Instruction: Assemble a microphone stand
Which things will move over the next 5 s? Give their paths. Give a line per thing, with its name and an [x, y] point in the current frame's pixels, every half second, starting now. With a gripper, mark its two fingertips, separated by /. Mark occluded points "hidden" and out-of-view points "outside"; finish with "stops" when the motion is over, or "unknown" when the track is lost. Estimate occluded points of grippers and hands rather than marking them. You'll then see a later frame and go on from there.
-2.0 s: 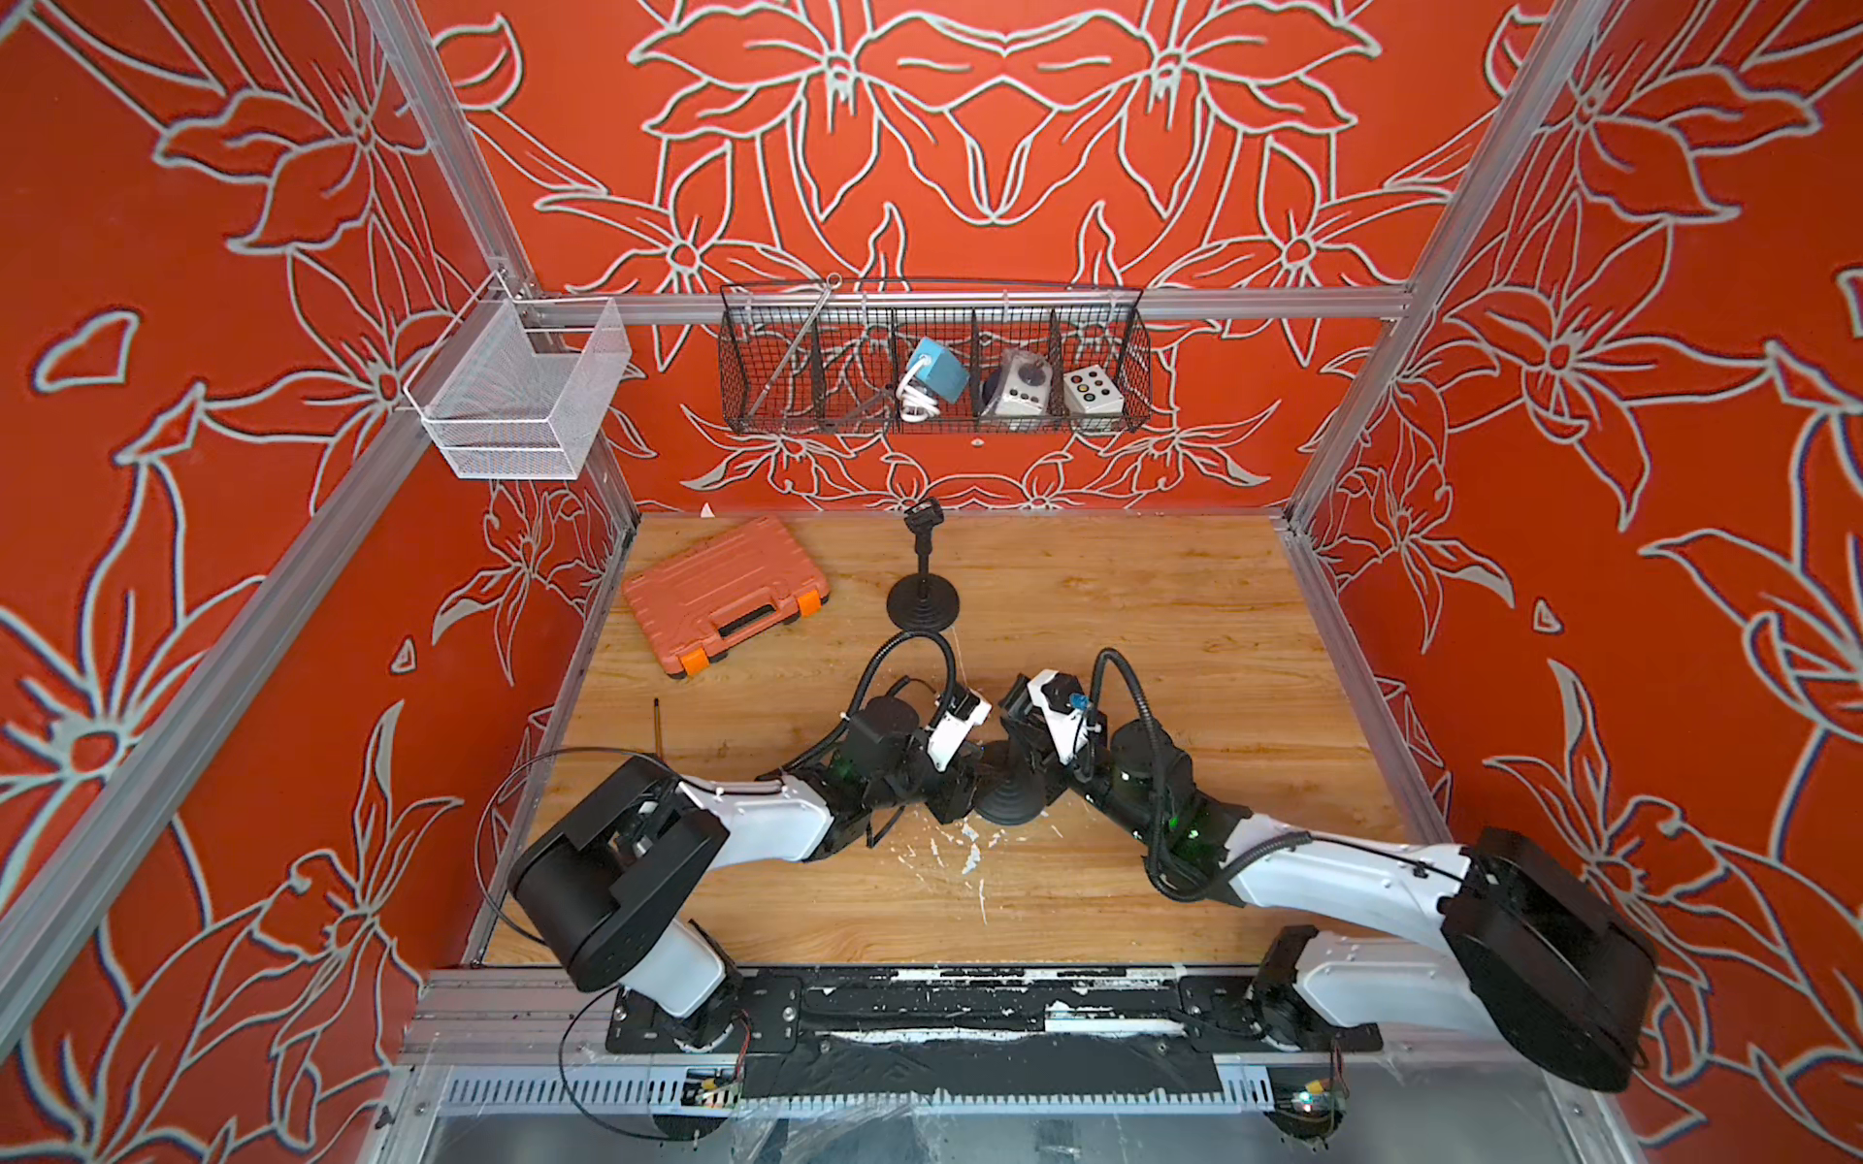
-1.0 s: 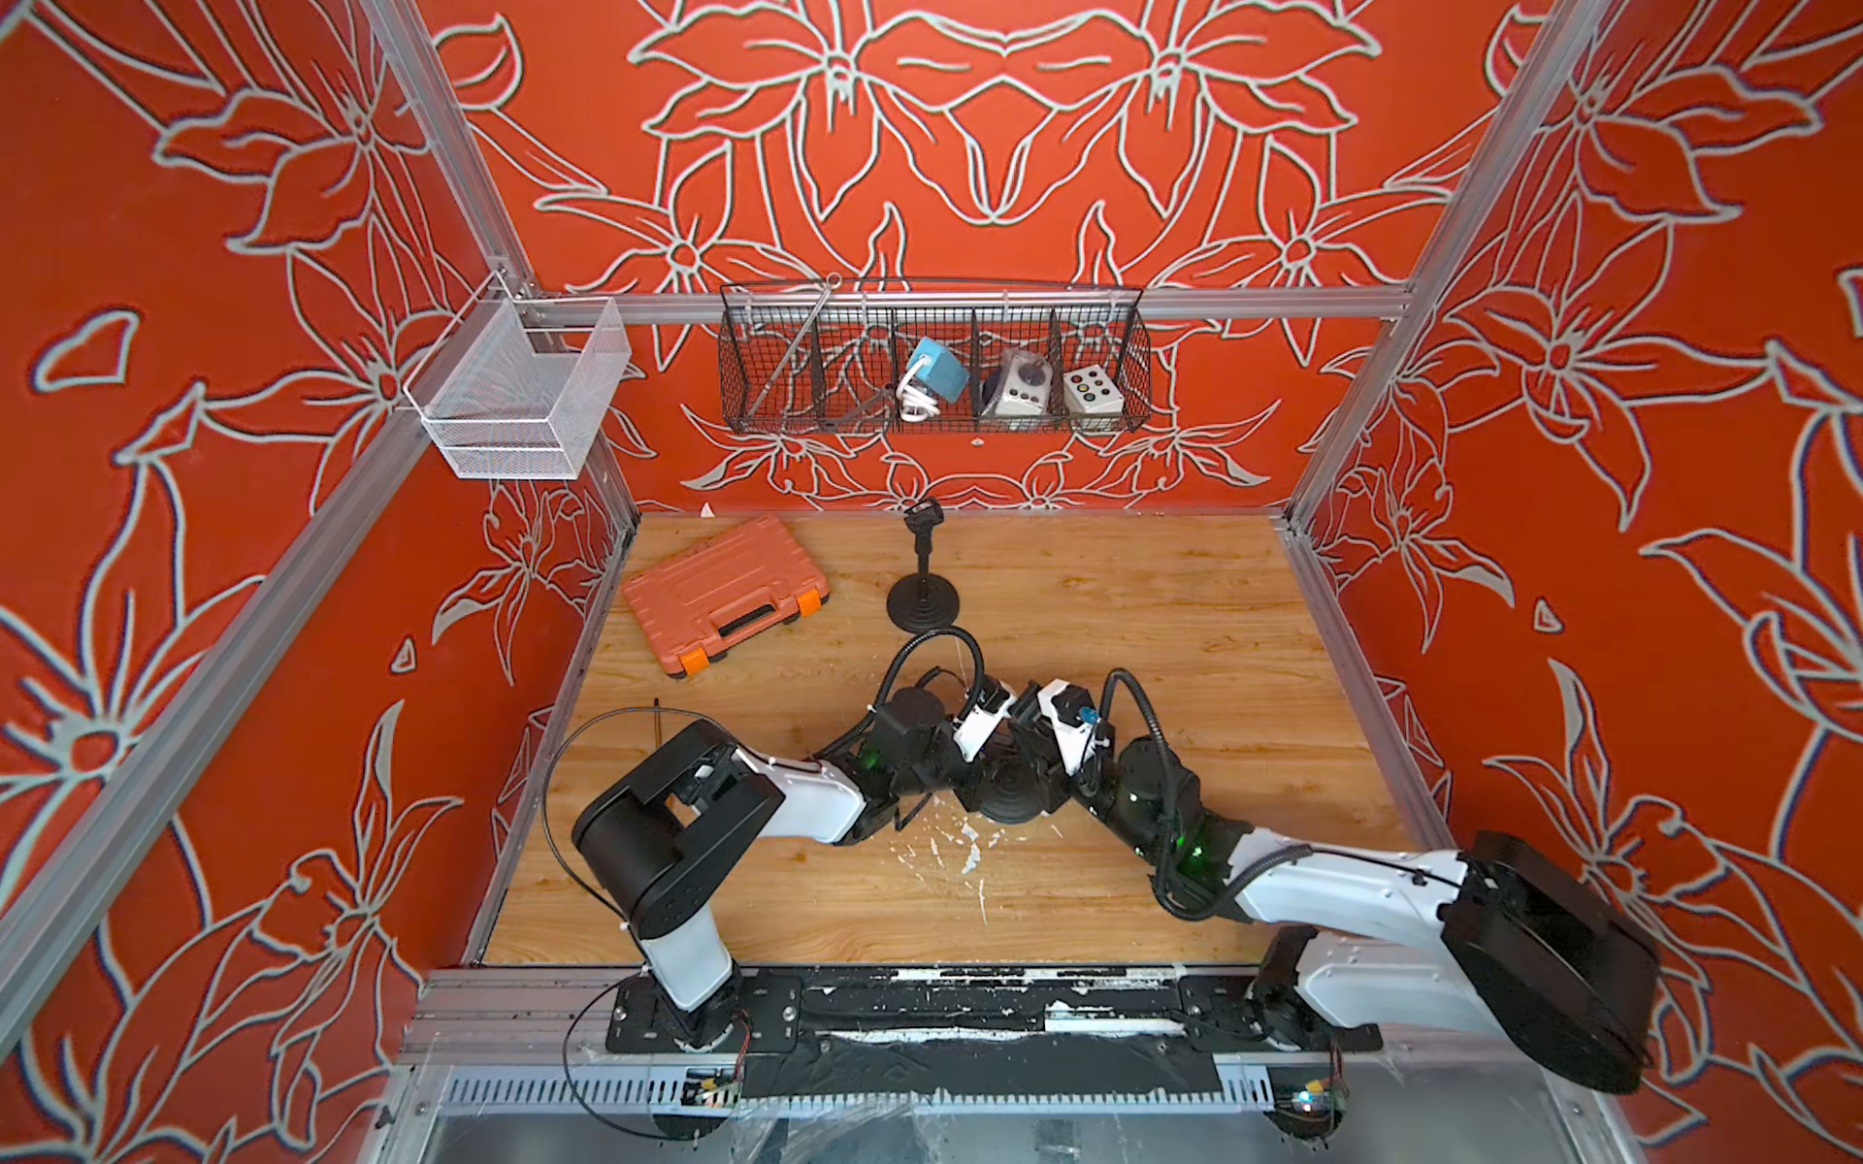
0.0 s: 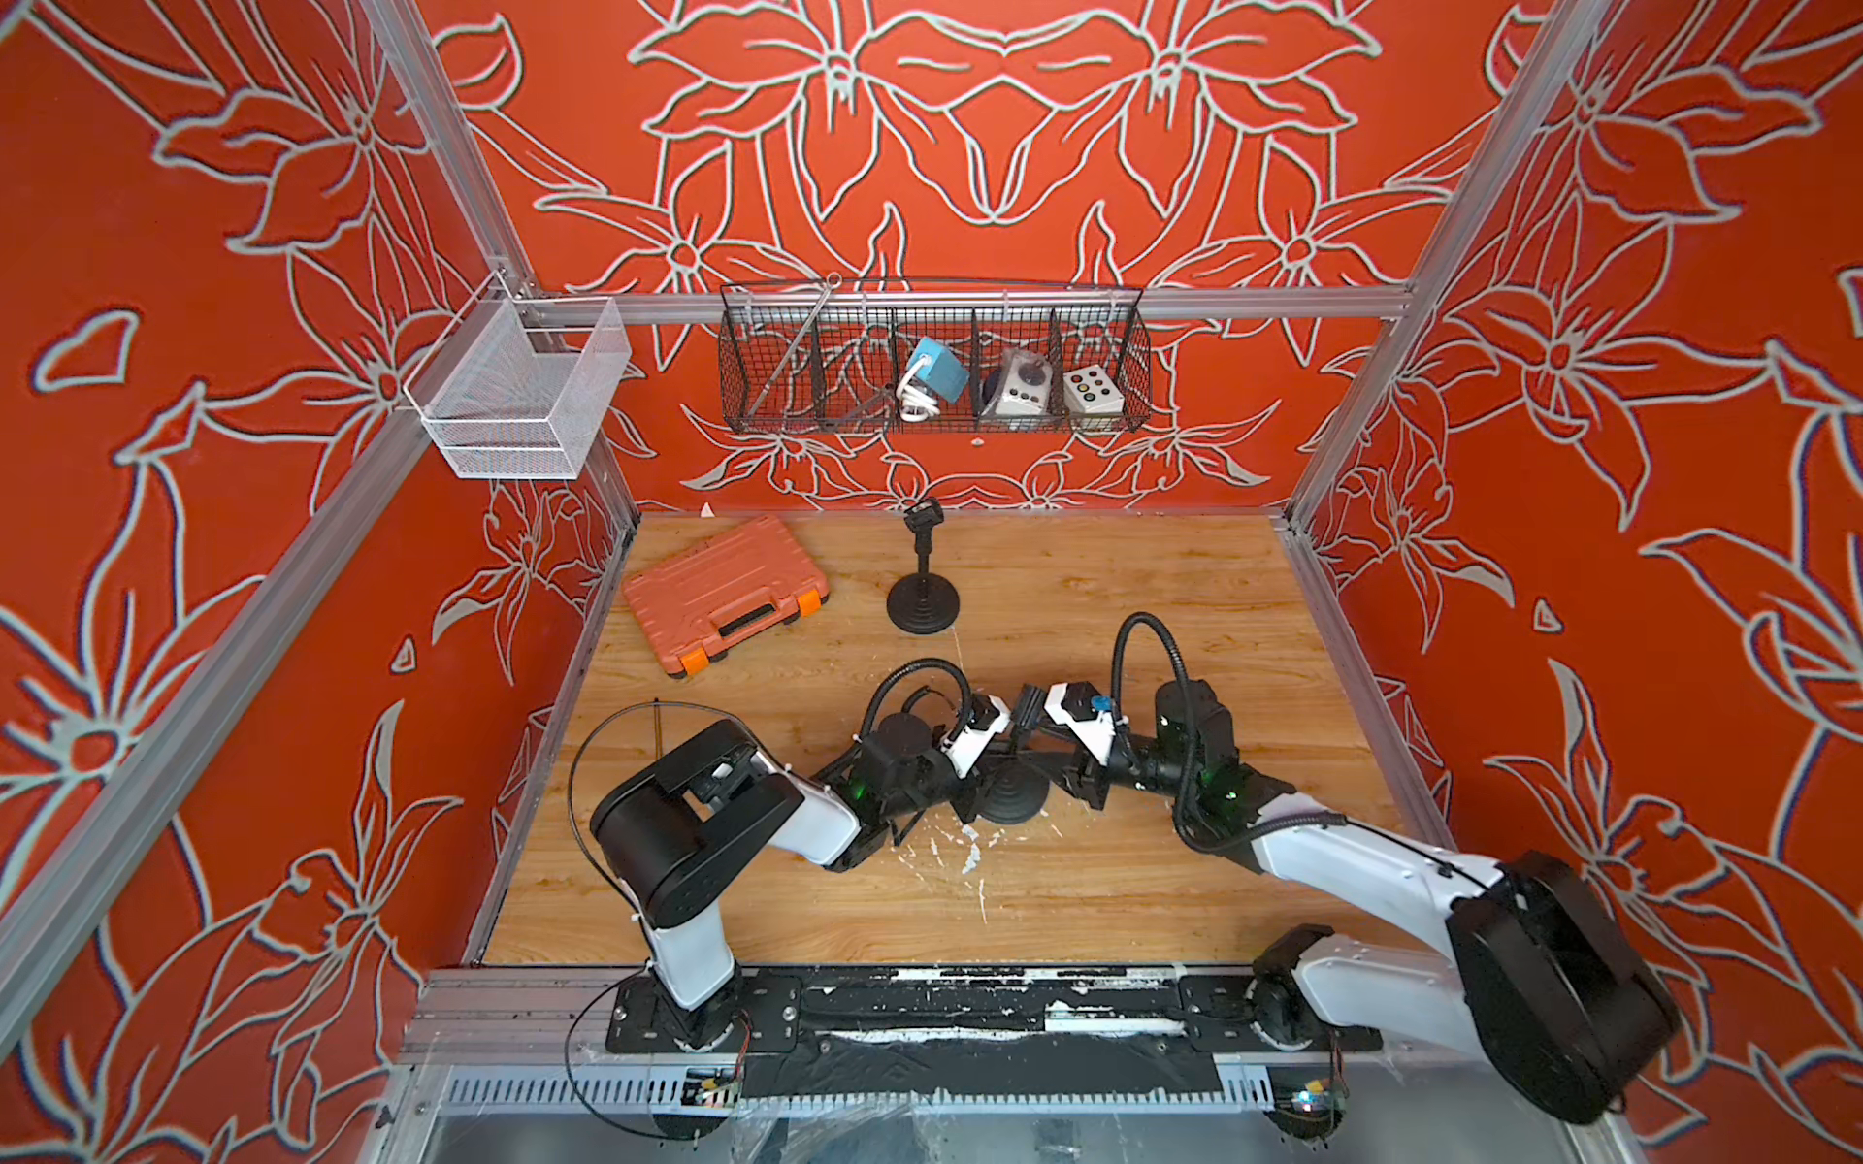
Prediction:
robot's right gripper: [1017, 756]/[1028, 727] [1012, 731]/[1022, 708] [1009, 730]/[1026, 699] [997, 723]/[1004, 709] [997, 726]/[1008, 713] [1000, 721]/[1016, 714] [1000, 728]/[1023, 710] [1014, 750]/[1029, 710] [1003, 744]/[1004, 719] stops

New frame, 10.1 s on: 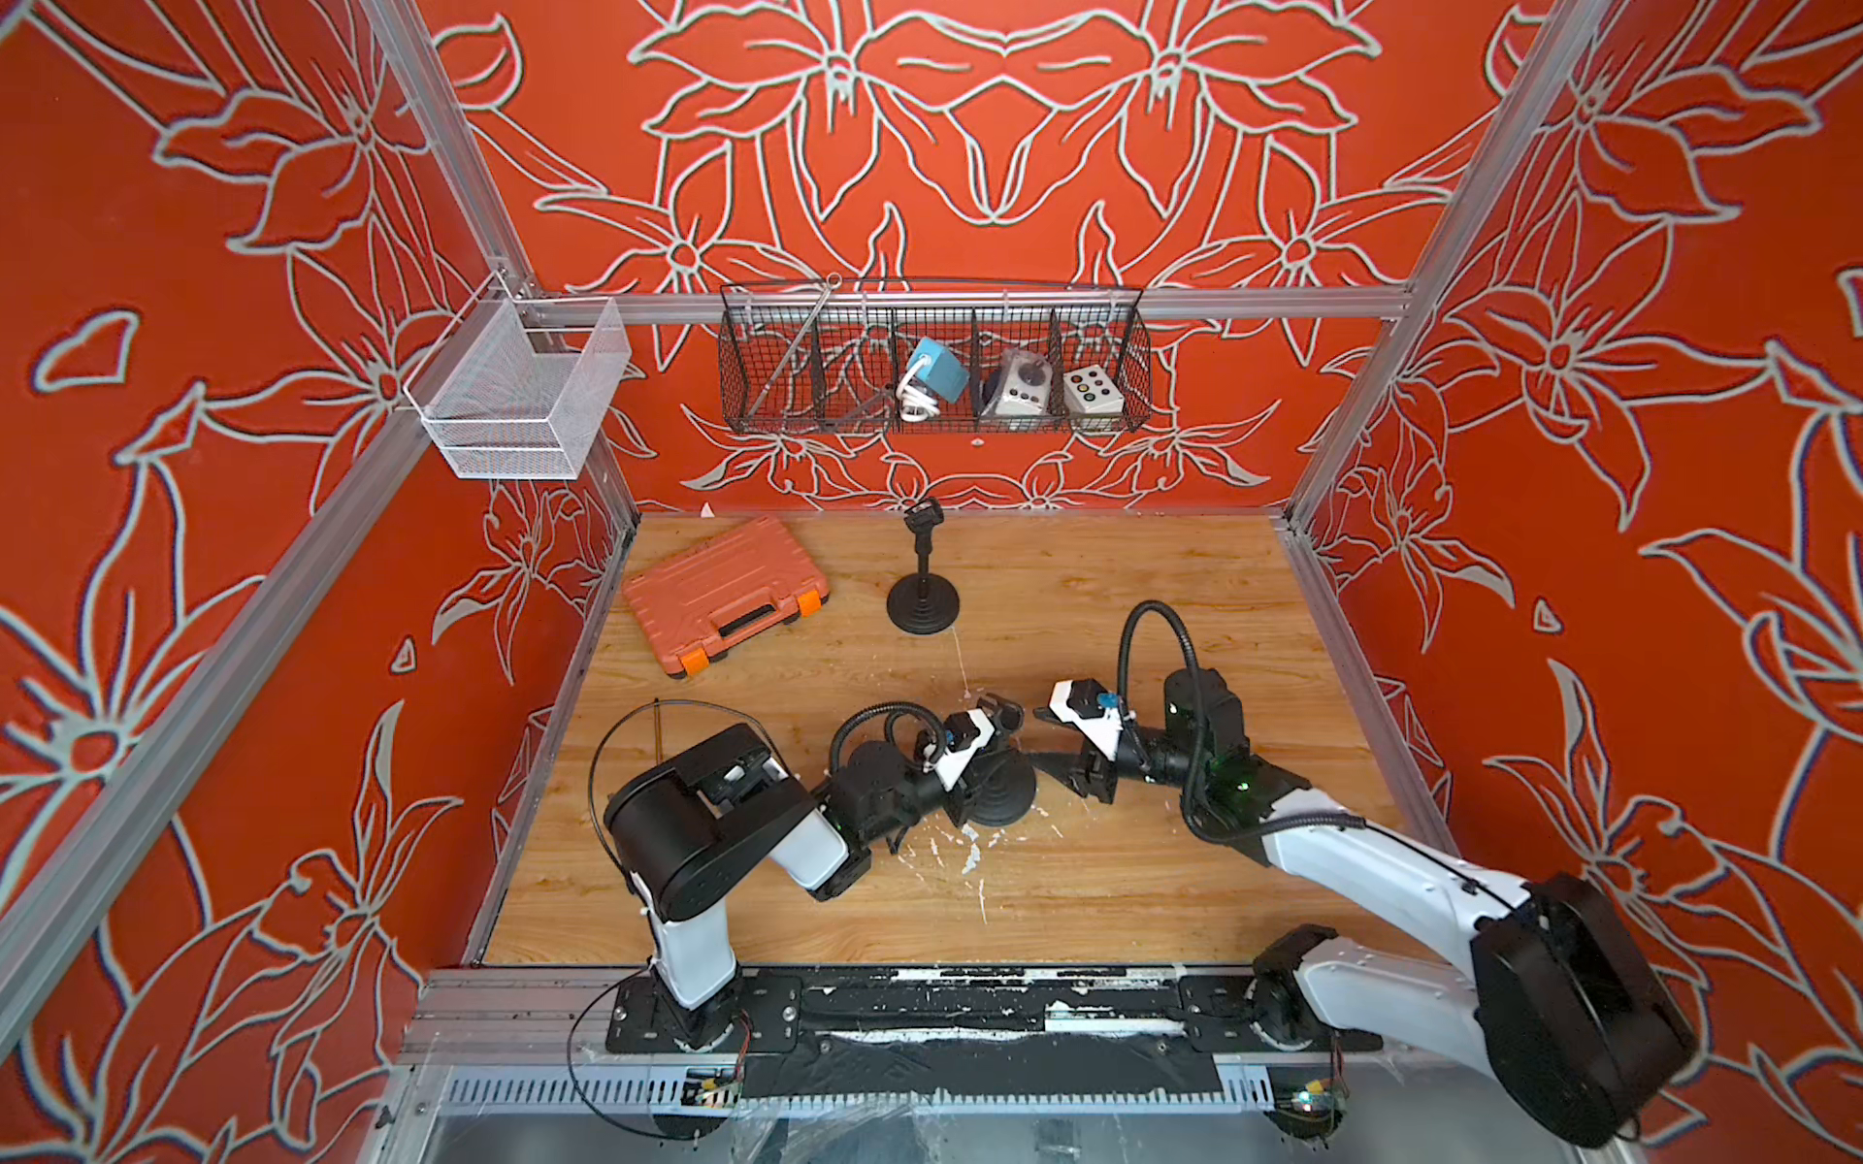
robot's right gripper: [1022, 756]/[1034, 716] [1008, 750]/[1006, 714] [998, 747]/[994, 724] [996, 745]/[997, 726] [1001, 731]/[1011, 716] [1011, 729]/[1025, 711] [1021, 762]/[1030, 724] [1001, 749]/[1007, 715] [990, 739]/[996, 723] stops

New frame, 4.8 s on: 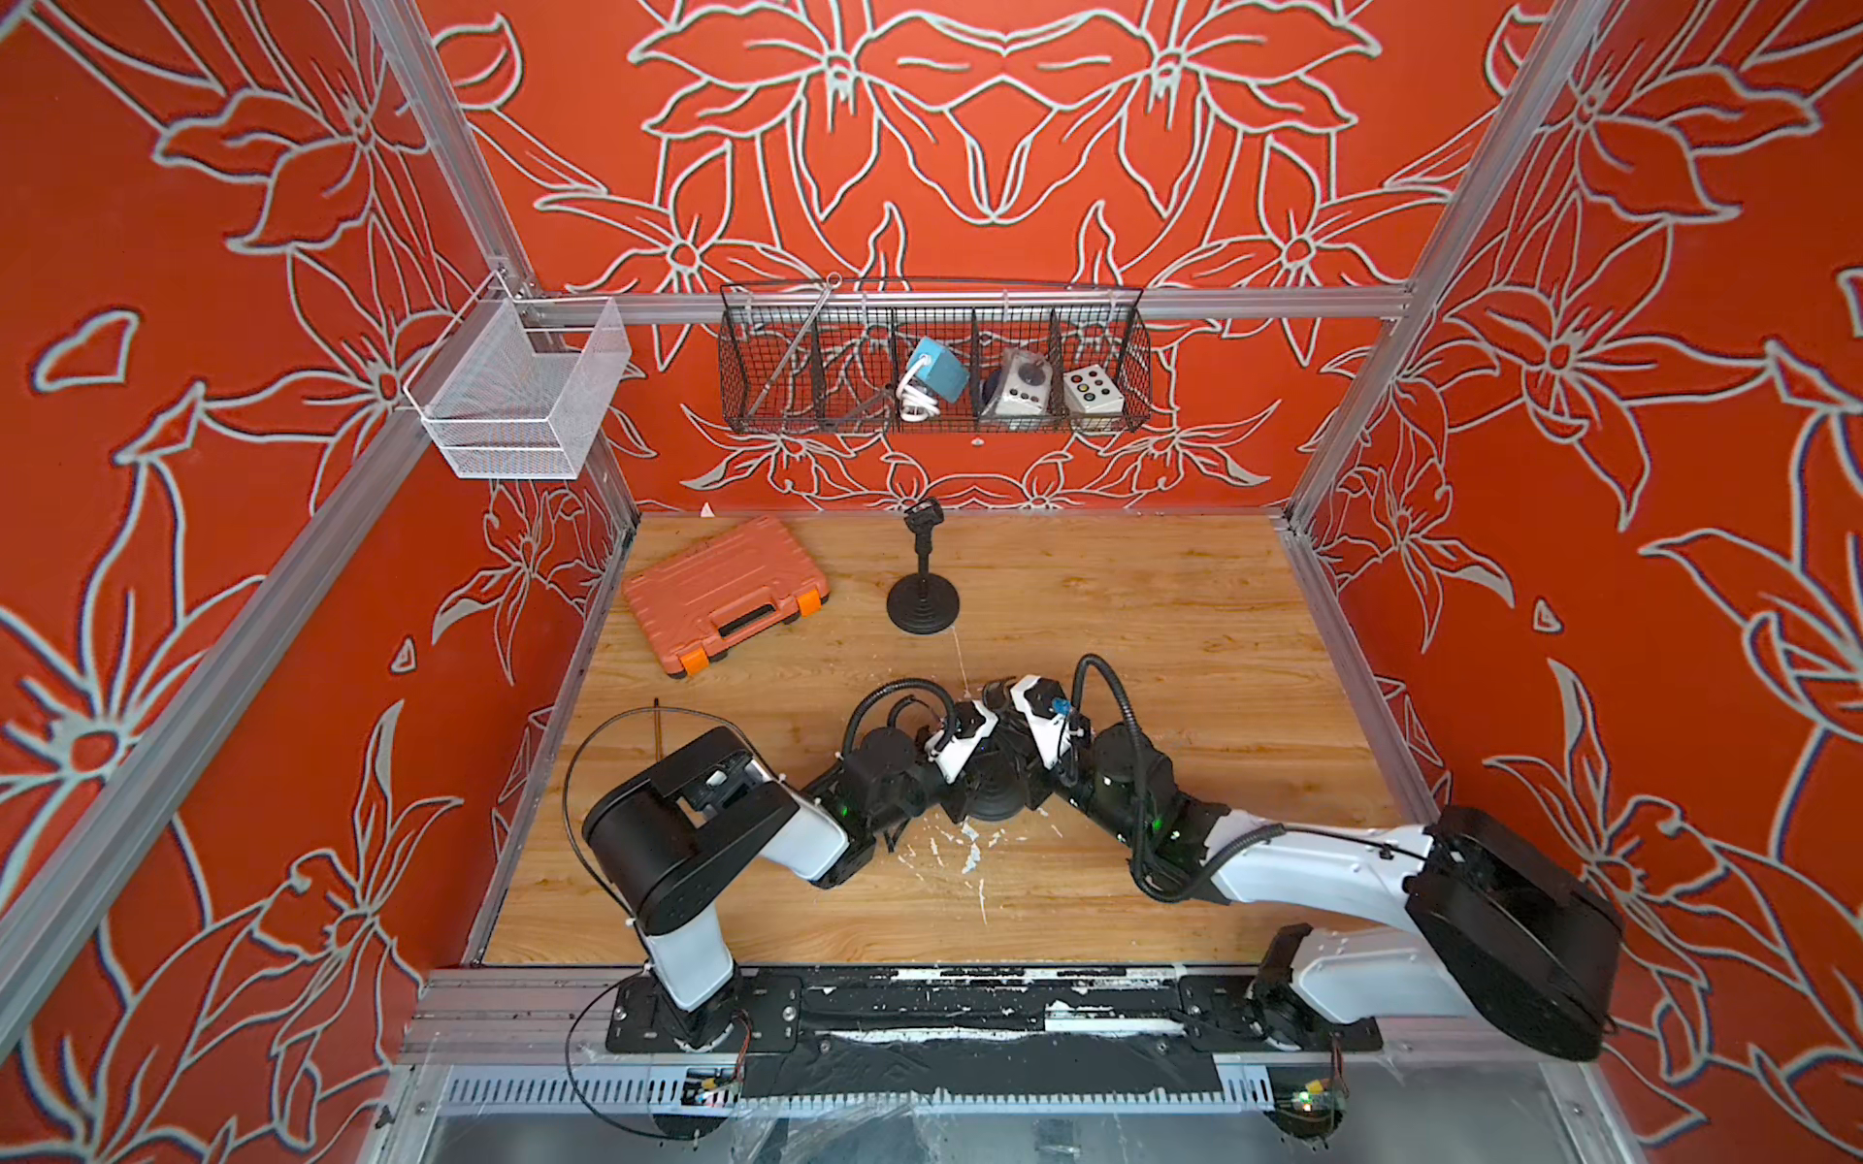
round black stand base: [993, 783] [993, 783] [994, 786] [996, 789] [996, 789] [1000, 792] [1004, 792] [1013, 787] [1018, 782] [1014, 768] [1007, 742]
black pole with microphone clip: [998, 727] [993, 727] [994, 733] [996, 737] [999, 740] [1003, 741] [1006, 739] [1020, 733] [1028, 725] [1026, 707] [1022, 672]
robot's left gripper: [1000, 741]/[1010, 755] [998, 746]/[1003, 753] [997, 752]/[1001, 758] [1000, 756]/[1004, 763] [1001, 759]/[1006, 766] [994, 760]/[1005, 776] [995, 746]/[1009, 767] [959, 729]/[983, 747] [920, 745]/[952, 753] [912, 758]/[943, 754] [943, 762]/[968, 746]
robot's right gripper: [988, 726]/[1001, 715] [986, 749]/[1013, 717] [1010, 760]/[1018, 716] [994, 758]/[989, 719] [993, 752]/[991, 733] [992, 752]/[997, 733] [1000, 744]/[1011, 728] [1015, 742]/[1025, 727] [1019, 731]/[1028, 718] [1018, 712]/[1028, 698] [1010, 668]/[1021, 655]

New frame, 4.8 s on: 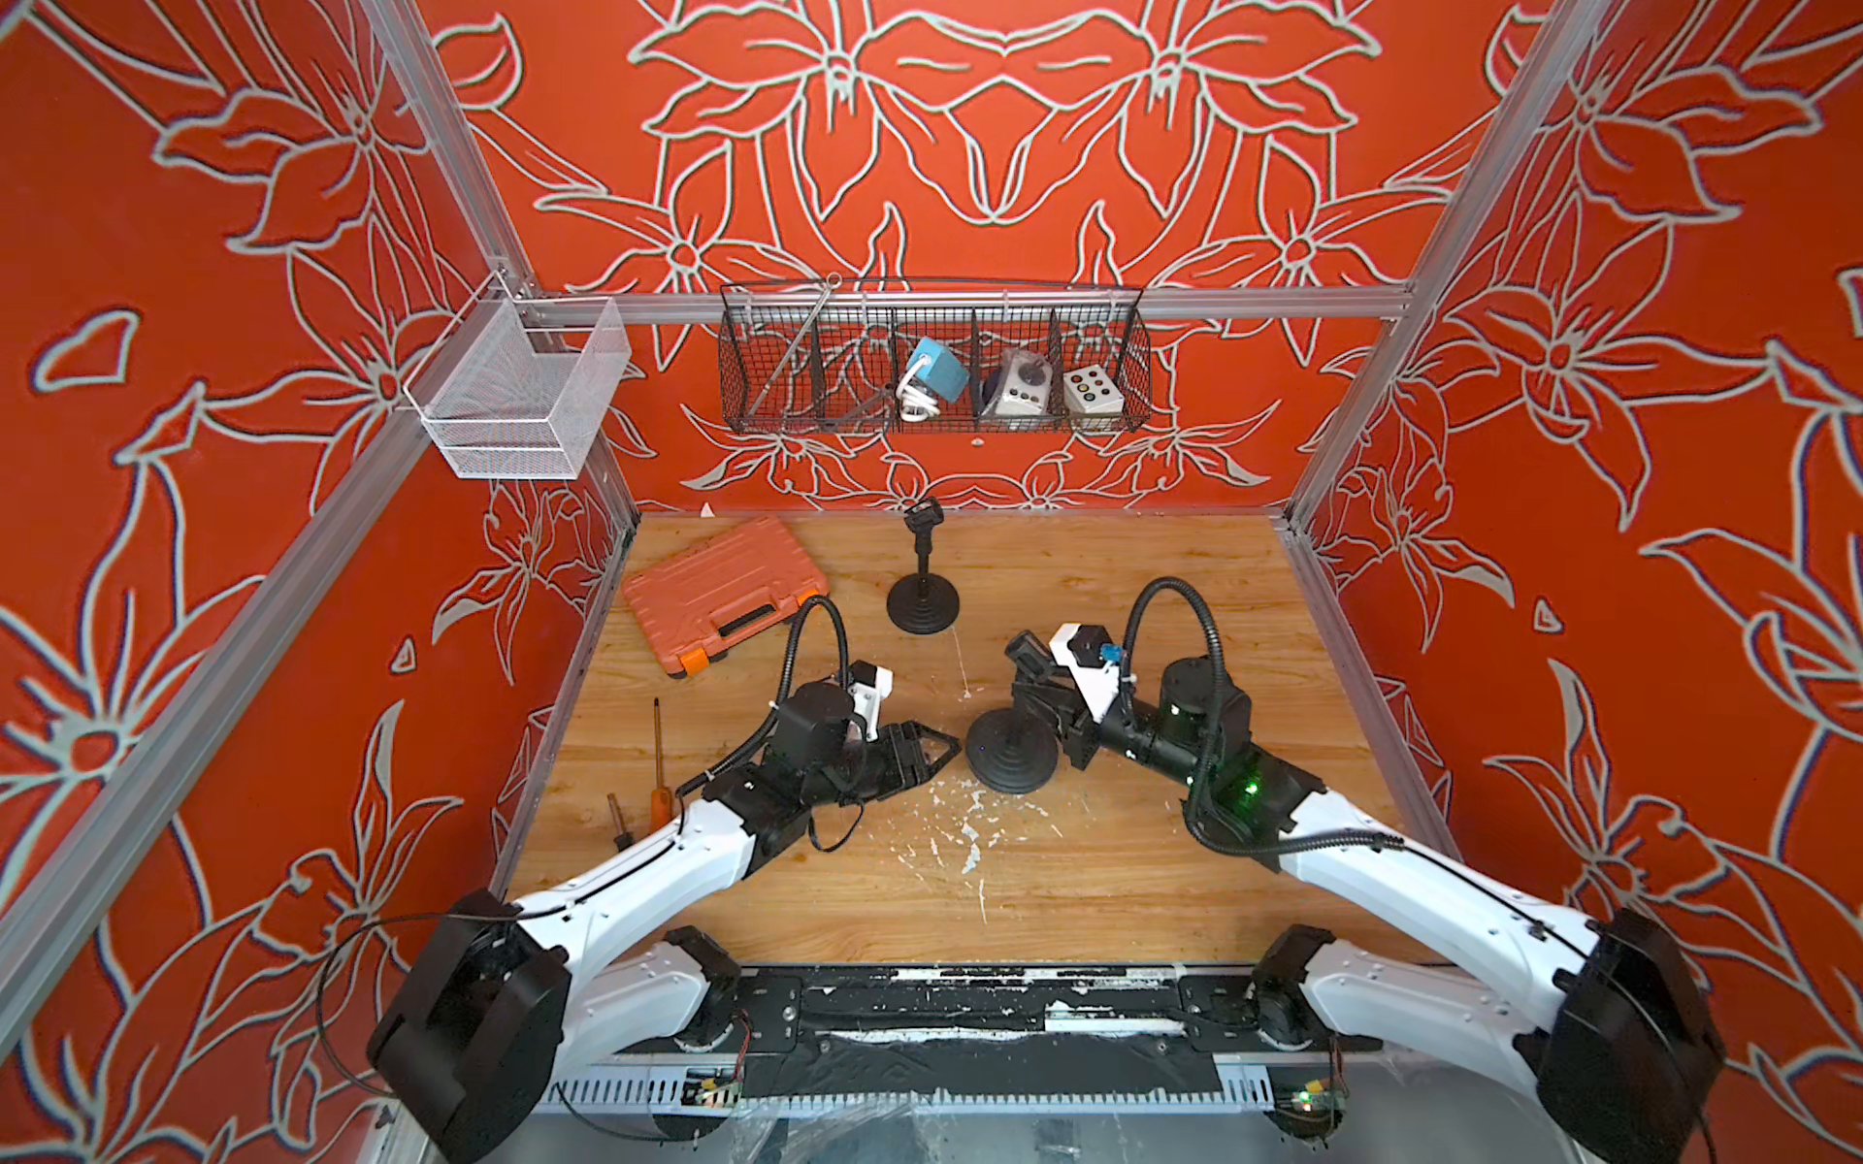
round black stand base: [1010, 751] [1002, 728] [994, 709] [989, 703] [983, 698] [972, 687] [963, 678] [956, 673] [952, 682] [952, 689] [946, 707]
black pole with microphone clip: [1025, 684] [1018, 655] [1012, 629] [1009, 619] [1006, 609] [1009, 616] [1012, 621] [1010, 618] [1003, 617] [994, 617] [1042, 620]
robot's left gripper: [931, 759]/[958, 747] [956, 752]/[980, 731] [962, 757]/[984, 730] [969, 740]/[983, 713] [974, 714]/[980, 697] [978, 692]/[980, 683] [953, 674]/[953, 665] [954, 676]/[955, 668] [954, 692]/[957, 685] [953, 698]/[956, 691] [948, 717]/[952, 712]
robot's right gripper: [1014, 685]/[1025, 672] [1005, 652]/[1015, 639] [1001, 628]/[1013, 615] [994, 625]/[1006, 613] [991, 615]/[1002, 603] [992, 607]/[1006, 592] [1000, 616]/[1035, 582] [996, 613]/[1022, 586] [983, 602]/[1002, 582] [968, 596]/[980, 582] [1020, 595]/[1036, 581]

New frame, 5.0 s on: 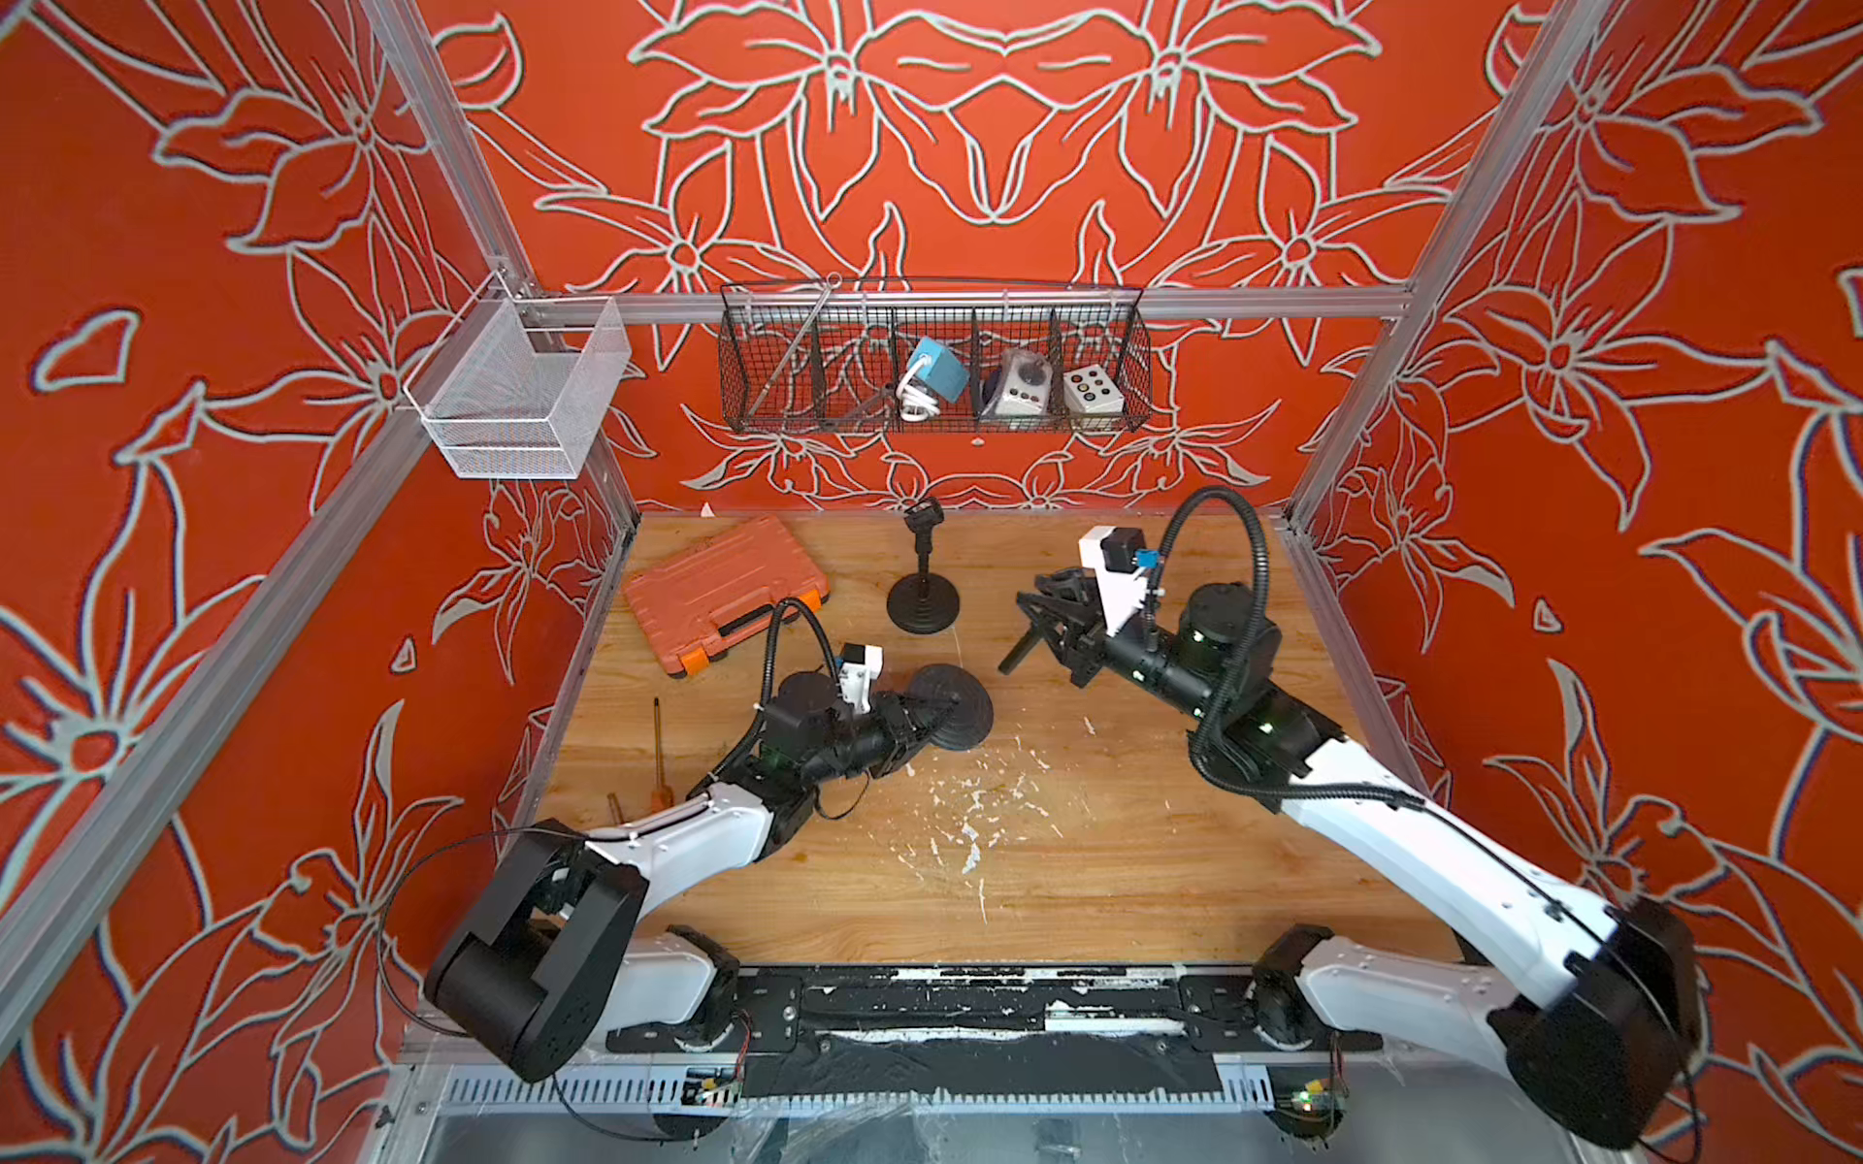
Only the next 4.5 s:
round black stand base: [946, 707] [955, 757] stops
black pole with microphone clip: [1042, 620] [1089, 669] [1086, 675] [1048, 688] [1010, 701] [998, 701] [990, 694] [983, 690] stops
robot's left gripper: [948, 717]/[952, 712] [958, 767]/[966, 759] [919, 755]/[948, 738] [888, 750]/[916, 758] [945, 734]/[967, 767] [978, 717]/[995, 744] [991, 724]/[995, 730] stops
robot's right gripper: [1020, 595]/[1036, 581] [1066, 637]/[1085, 626] [1063, 643]/[1081, 633] [1011, 678]/[1022, 661] [986, 691]/[989, 670] [974, 699]/[974, 678] [968, 693]/[971, 670] [996, 705]/[1006, 673] [983, 695]/[994, 668] [969, 695]/[973, 679]

